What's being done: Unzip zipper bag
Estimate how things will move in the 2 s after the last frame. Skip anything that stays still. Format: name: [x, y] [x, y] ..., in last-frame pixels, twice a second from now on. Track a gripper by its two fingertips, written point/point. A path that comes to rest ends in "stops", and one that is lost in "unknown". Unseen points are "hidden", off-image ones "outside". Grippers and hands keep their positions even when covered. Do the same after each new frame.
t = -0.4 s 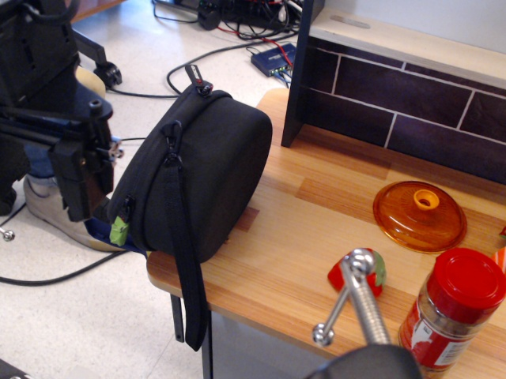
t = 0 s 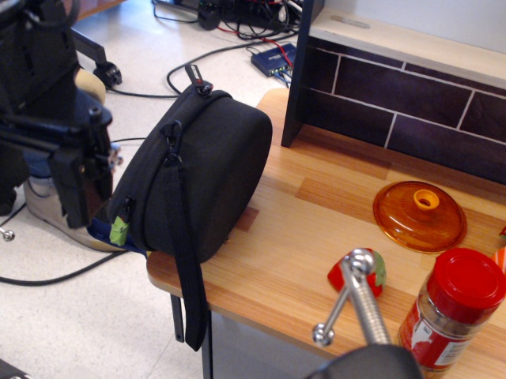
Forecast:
black robot gripper: [6, 203]/[77, 227] [37, 228]/[102, 251] [62, 249]/[121, 272] [81, 248]/[140, 270] [96, 254]/[138, 269]

